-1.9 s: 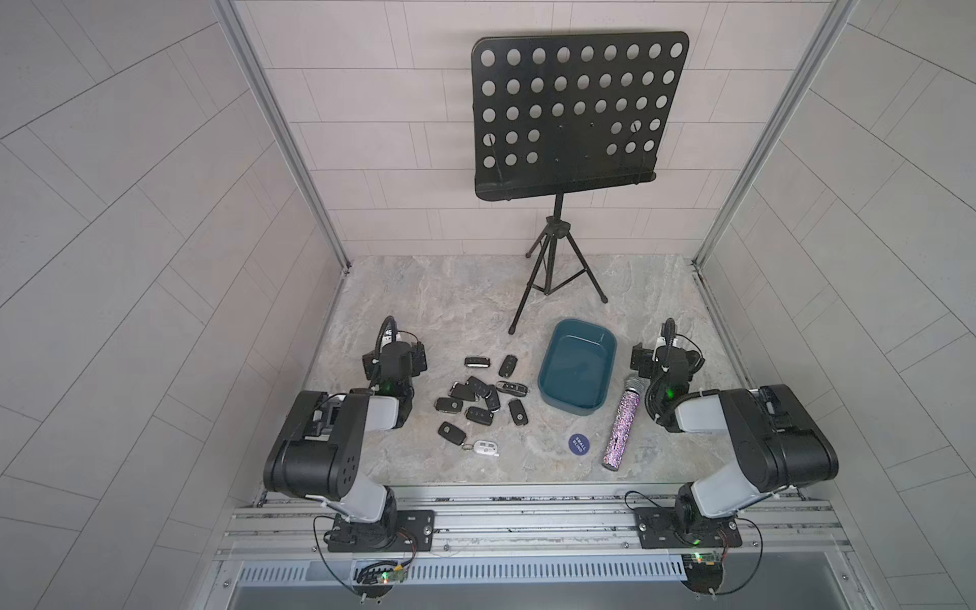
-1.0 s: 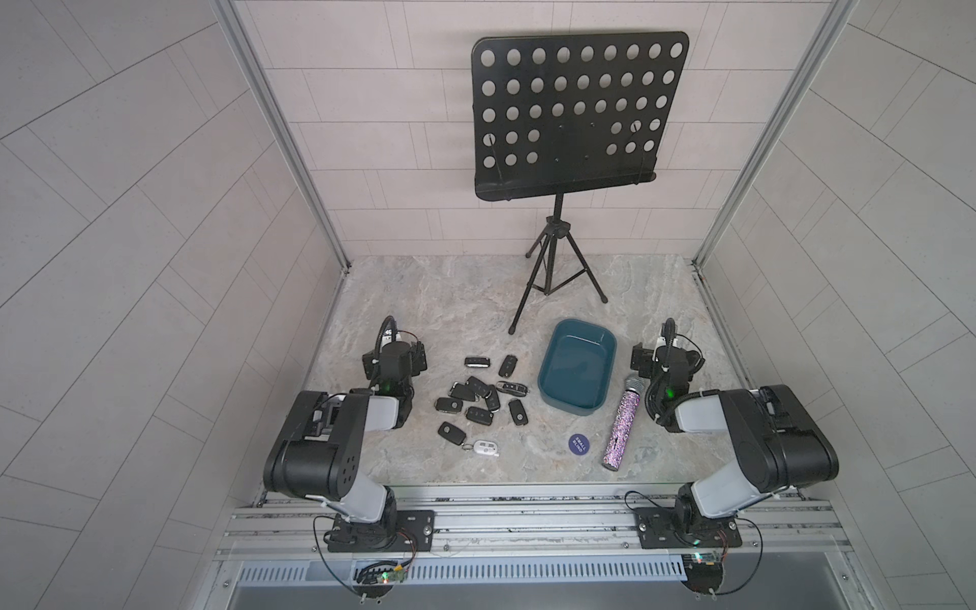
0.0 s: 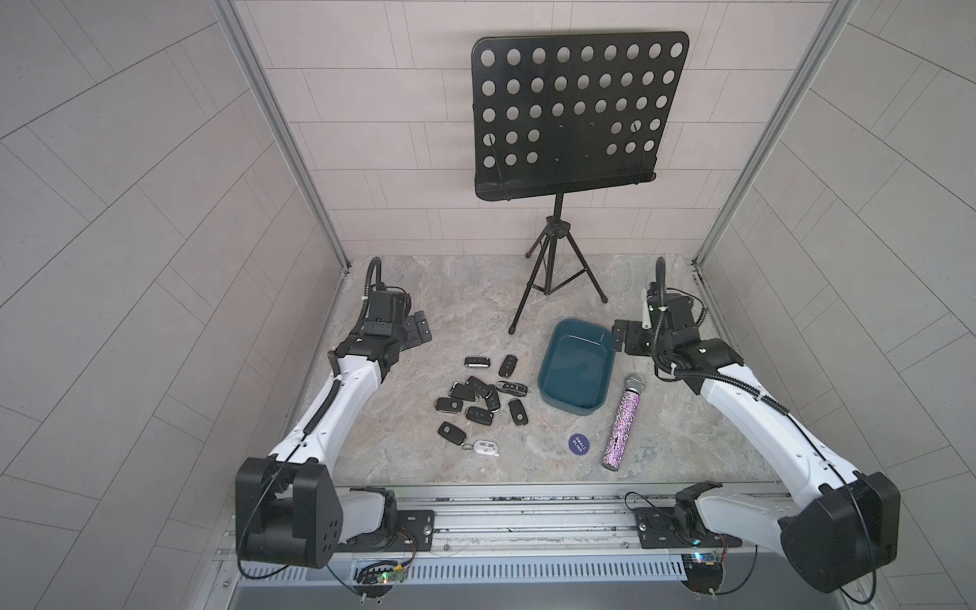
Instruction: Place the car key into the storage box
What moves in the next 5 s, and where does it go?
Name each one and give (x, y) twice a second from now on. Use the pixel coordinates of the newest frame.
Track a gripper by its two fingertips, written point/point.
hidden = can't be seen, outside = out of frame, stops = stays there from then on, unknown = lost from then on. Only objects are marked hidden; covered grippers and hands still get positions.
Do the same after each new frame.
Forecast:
black car key with logo: (518, 412) (518, 412) (518, 412) (518, 412) (518, 412) (518, 412) (518, 412) (533, 373) (574, 345) (590, 342) (593, 348)
left gripper: (375, 326)/(424, 314) (388, 380)/(432, 357) (389, 408)/(432, 379) (385, 414)/(426, 383) (383, 415)/(424, 383) (383, 415)/(423, 383) (383, 413)/(422, 383) (386, 403)/(428, 366) (408, 376)/(448, 345) (417, 368)/(458, 341) (418, 368)/(459, 342)
right gripper: (616, 325)/(650, 331) (546, 387)/(573, 401) (504, 401)/(528, 418) (500, 408)/(530, 416) (502, 413)/(531, 413) (505, 416)/(531, 412) (509, 416)/(528, 410) (524, 375)/(542, 370) (565, 344)/(583, 345) (581, 340)/(600, 343) (584, 347)/(603, 350)

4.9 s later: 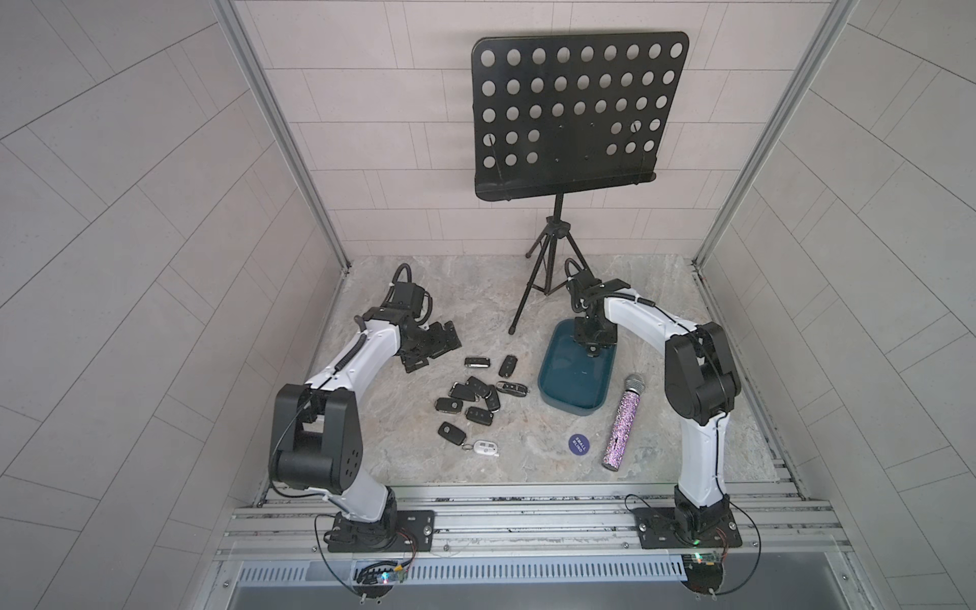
black car key with silver buttons: (512, 387) (512, 387) (512, 387) (512, 387) (512, 387) (512, 387) (512, 387) (512, 387) (512, 387) (517, 379) (548, 344)
left gripper: (418, 368)/(459, 342) (417, 368)/(458, 342) (415, 371)/(457, 346) (409, 383)/(453, 359) (398, 400)/(444, 373) (393, 405)/(438, 374) (392, 406)/(436, 374) (392, 406)/(436, 374) (392, 406)/(436, 374) (396, 402)/(440, 370) (409, 381)/(452, 352)
right gripper: (584, 346)/(602, 349) (582, 349)/(607, 352) (575, 351)/(604, 355) (536, 360)/(561, 369) (498, 377)/(519, 392) (501, 383)/(517, 398) (507, 382)/(515, 400) (512, 380)/(512, 398) (514, 380)/(511, 396) (518, 371)/(517, 388) (544, 336)/(553, 350)

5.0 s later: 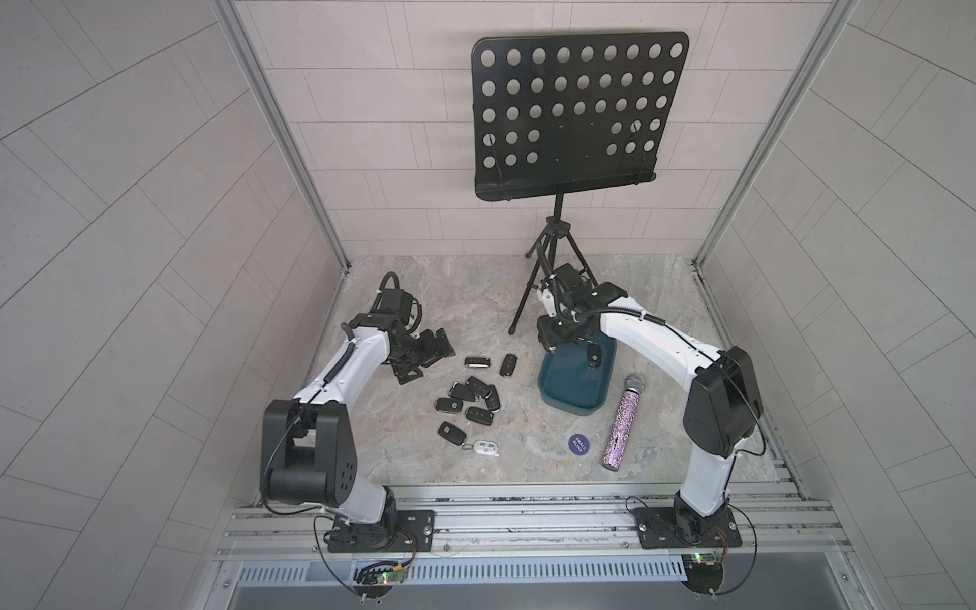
black car key with silver buttons: (551, 342) (584, 342) (585, 347) (583, 352) (581, 352) (581, 352) (581, 352) hidden hidden hidden hidden
left gripper: (410, 380)/(453, 351) (434, 372)/(477, 349) (433, 370)/(477, 351) (430, 369)/(474, 352) (428, 370)/(472, 353) (419, 385)/(463, 363) (406, 394)/(451, 366) stops
right gripper: (546, 334)/(555, 348) (577, 338)/(591, 342) (577, 344)/(593, 347) (574, 349)/(591, 352) (572, 344)/(596, 347) (557, 335)/(583, 342) (514, 345)/(538, 351) (497, 365)/(523, 365) stops

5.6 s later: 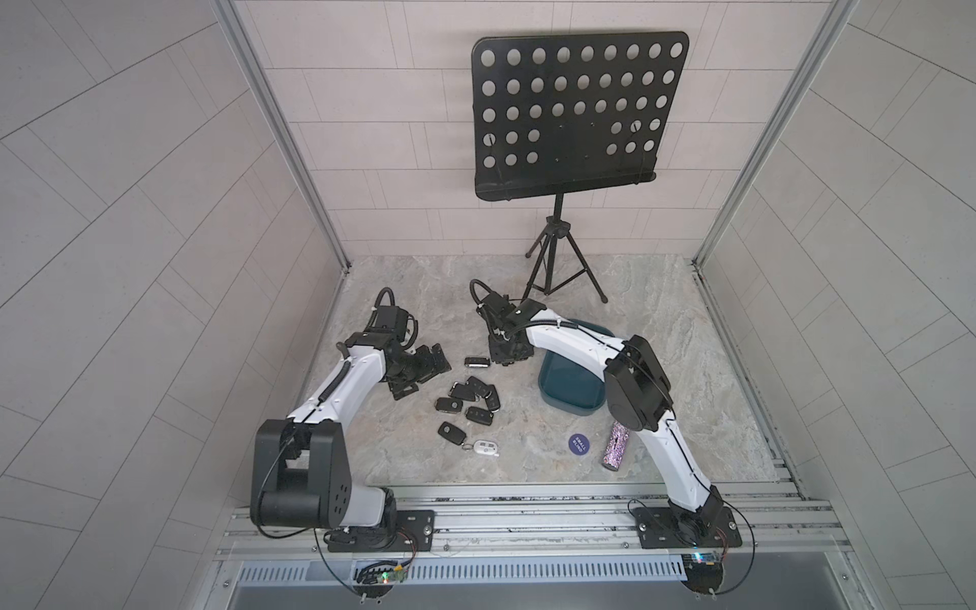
teal storage box: (576, 366) (576, 366) (576, 366) (576, 366) (576, 366) (576, 366) (566, 364) (557, 361) stops
black car key with logo: hidden hidden (596, 355) (596, 355) (595, 355) (595, 355) (580, 351) (569, 346) stops
black car key with silver buttons: hidden hidden (581, 352) (581, 352) (581, 352) (581, 352) (569, 349) (557, 346) stops
black car key: (508, 357) (547, 341) (570, 333) (568, 339) (567, 343) (566, 348) (551, 348) (540, 346) stops
left gripper: (403, 395)/(448, 364) (410, 386)/(453, 357) (415, 381)/(456, 352) (414, 381)/(455, 352) (411, 381)/(454, 352) (409, 381)/(453, 352) (407, 383)/(451, 354) (404, 384)/(448, 355) (425, 377)/(470, 351) (447, 374)/(488, 339) (465, 371)/(486, 343)
right gripper: (499, 357)/(517, 360) (538, 340)/(556, 343) (561, 332)/(580, 335) (559, 337)/(578, 340) (558, 341)/(577, 344) (557, 345)/(576, 348) (538, 345)/(566, 348) (531, 340)/(560, 343) (535, 346)/(555, 360) (546, 358)/(563, 375) (552, 361)/(566, 380)

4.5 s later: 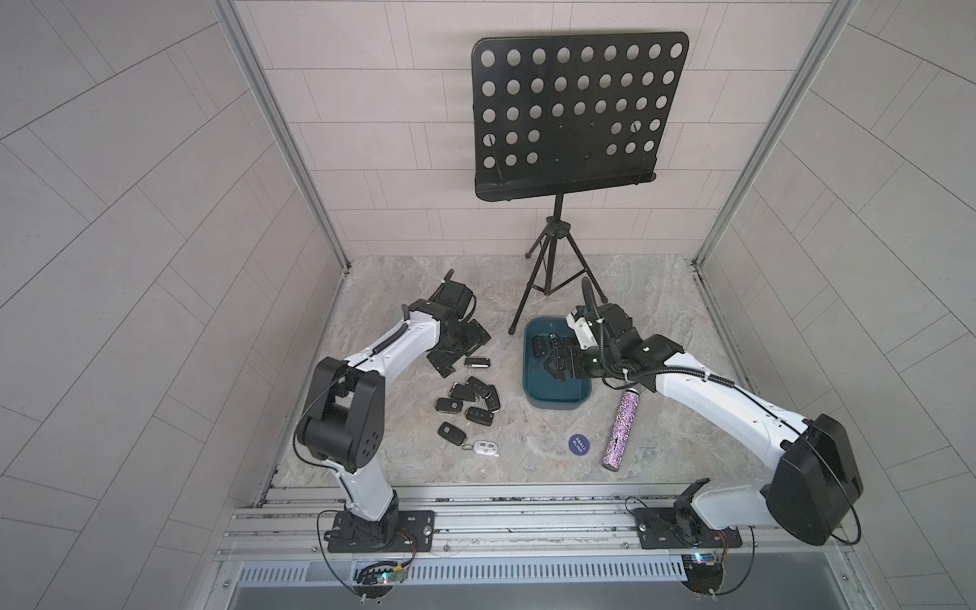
black car key with silver edge: (477, 361) (477, 361) (477, 361) (476, 364) (476, 366) (478, 354) (496, 354) (546, 358) (566, 364) (569, 377) (570, 375)
left gripper: (447, 374)/(488, 339) (465, 371)/(486, 343) (467, 372)/(486, 348) (471, 373)/(482, 356) (471, 374)/(482, 358) (473, 363)/(485, 346) (487, 363)/(502, 347) (536, 362)/(555, 354) (556, 364)/(576, 361) (559, 375)/(578, 372) (556, 374)/(583, 371)
right gripper: (546, 358)/(563, 375) (552, 361)/(566, 380) (552, 361)/(566, 380) (553, 361)/(566, 380) (554, 361)/(566, 380) (552, 361)/(566, 380) (560, 359)/(572, 376) (585, 364)/(591, 382) (594, 371)/(606, 391) stops

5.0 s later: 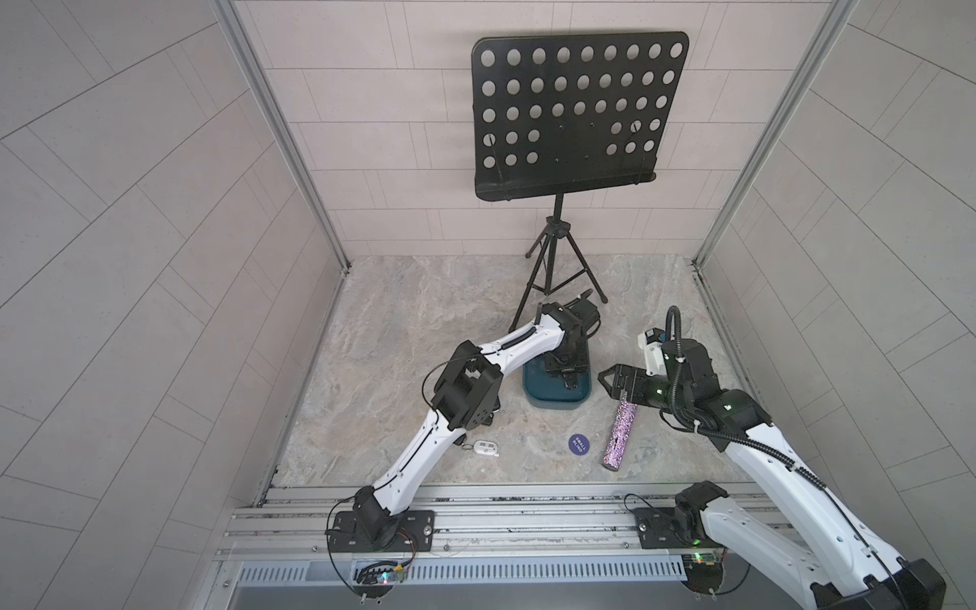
black car key: hidden hidden (479, 386) (479, 386) (479, 386) (479, 386) (479, 387) (483, 383) (489, 377) (527, 364) (552, 364)
left gripper: (557, 375)/(583, 372) (551, 364)/(587, 358) (498, 364)/(531, 348) (471, 393)/(505, 368) (466, 397)/(498, 371) (467, 400)/(493, 378) (472, 398)/(488, 381) (477, 392)/(491, 377) (482, 386)/(498, 371) (518, 371)/(536, 361) (543, 368)/(562, 362)

